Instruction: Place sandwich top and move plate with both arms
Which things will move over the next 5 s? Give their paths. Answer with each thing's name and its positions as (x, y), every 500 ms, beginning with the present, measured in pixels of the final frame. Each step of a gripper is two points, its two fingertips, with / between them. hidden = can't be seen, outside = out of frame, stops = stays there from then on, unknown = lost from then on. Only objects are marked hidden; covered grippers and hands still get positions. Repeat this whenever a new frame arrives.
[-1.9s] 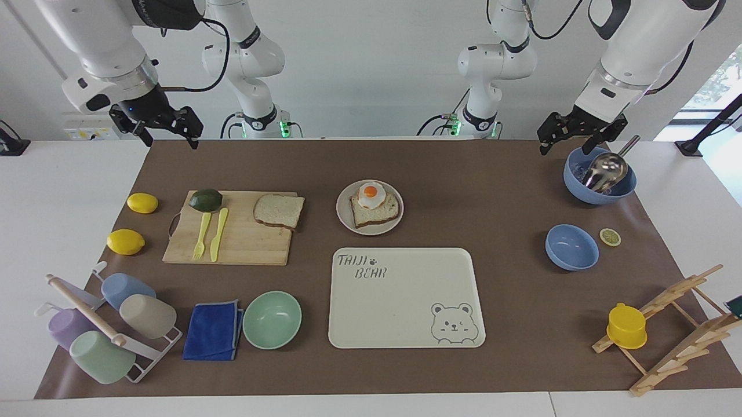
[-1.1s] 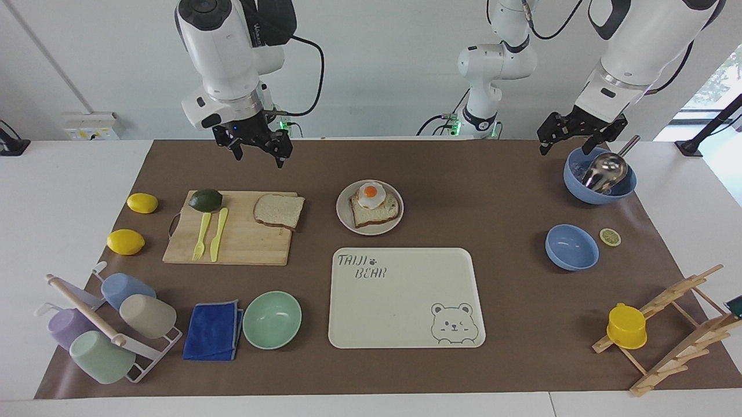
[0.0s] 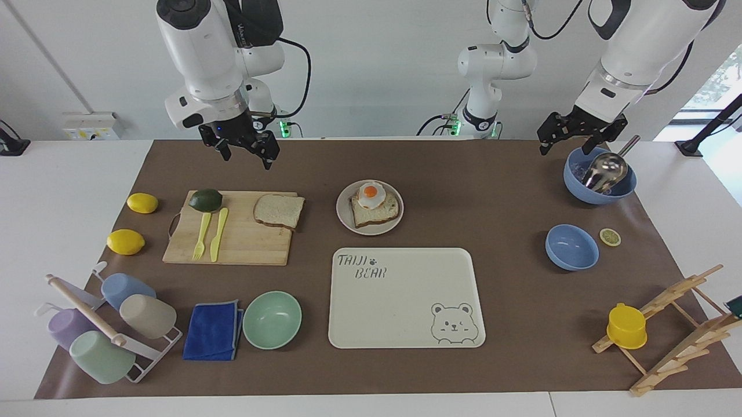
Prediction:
plain bread slice: (278, 211) (278, 211) (278, 211) (278, 211) (278, 211) (278, 211) (278, 211) (277, 211) (275, 211) (323, 204) (352, 195)
robot's right gripper: (230, 158)/(268, 167) (230, 158)/(268, 167) (230, 158)/(268, 167) (244, 157)/(282, 163) (281, 168)/(317, 170) (291, 203)/(322, 207) (282, 209)/(310, 218) (280, 207)/(306, 215) (286, 209)/(299, 213) (329, 195)/(332, 196) (364, 184)/(366, 184)

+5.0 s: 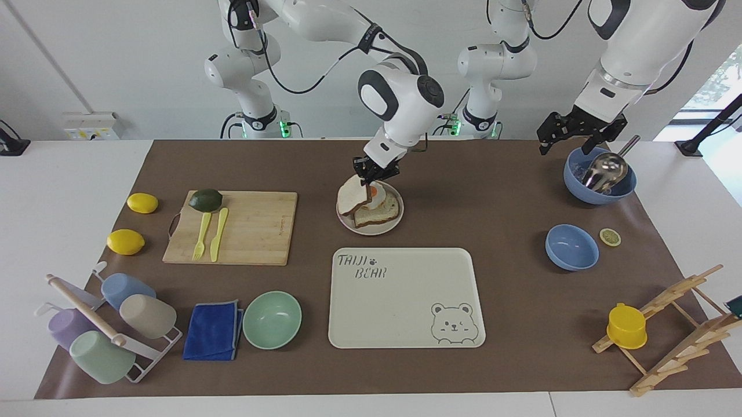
plain bread slice: (354, 195) (360, 195) (366, 197) (370, 205) stops
robot's left gripper: (546, 151)/(585, 150) (544, 151)/(583, 150) (541, 151)/(579, 150) (535, 153)/(573, 152) (457, 177)/(490, 176) (411, 203)/(440, 204) (399, 207)/(425, 208) (397, 209)/(418, 211) (398, 210)/(411, 210) (403, 209)/(405, 210) (403, 208)/(404, 208)
robot's right gripper: (364, 183)/(366, 184) (375, 186)/(377, 186) (376, 189)/(388, 189) (362, 183)/(393, 185) (270, 168)/(308, 177) (201, 145)/(243, 154) (168, 131)/(210, 137) (137, 136)/(179, 139) (151, 144)/(191, 145) stops

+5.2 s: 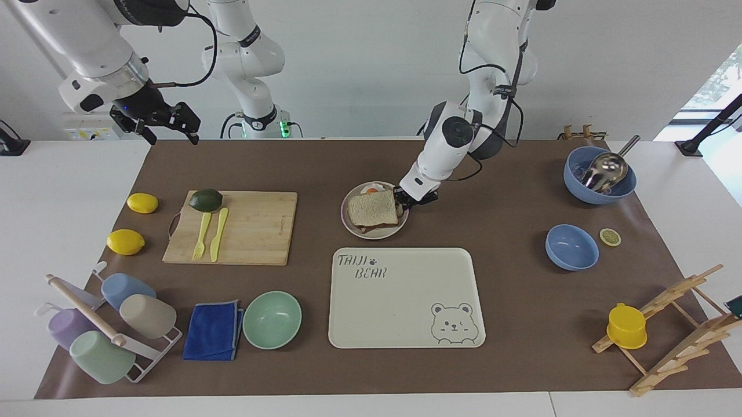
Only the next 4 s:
plain bread slice: (373, 209) (398, 217) (402, 246) (404, 286) (405, 290) stops
round white plate: (374, 210) (398, 218) (402, 247) (402, 287) stops
bread slice with egg topping: (379, 212) (403, 221) (407, 249) (407, 289) stops
fried egg: (373, 196) (393, 202) (396, 229) (395, 267) (397, 270) stops
robot's left gripper: (405, 207)/(406, 207) (433, 212)/(435, 212) (438, 252)/(439, 252) (438, 275)/(439, 275) (438, 278)/(446, 277) (491, 256)/(521, 250) (539, 190)/(575, 184) (534, 132)/(572, 128) (537, 144)/(575, 140)

